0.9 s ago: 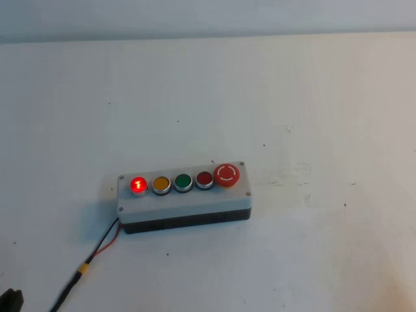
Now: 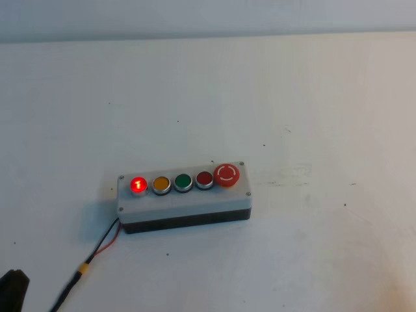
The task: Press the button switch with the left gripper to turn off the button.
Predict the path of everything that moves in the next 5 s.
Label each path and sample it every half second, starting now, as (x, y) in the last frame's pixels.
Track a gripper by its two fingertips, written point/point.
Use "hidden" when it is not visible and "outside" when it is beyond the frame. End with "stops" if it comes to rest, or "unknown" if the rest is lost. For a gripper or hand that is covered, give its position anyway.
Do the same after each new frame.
left gripper: (12, 270)/(21, 270) (3, 260)/(10, 260) outside outside outside outside (133, 183)/(138, 182) (132, 181)/(137, 180) (119, 179)/(124, 178) (63, 197)/(70, 200) (21, 214)/(30, 218)

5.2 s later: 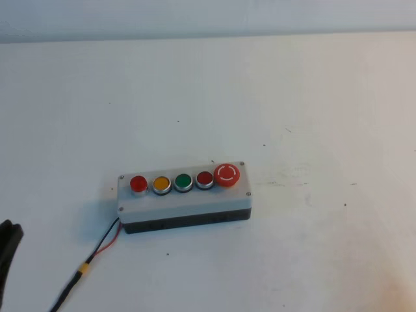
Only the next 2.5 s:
left gripper: (8, 220)/(18, 225) outside (15, 290)/(24, 292) stops

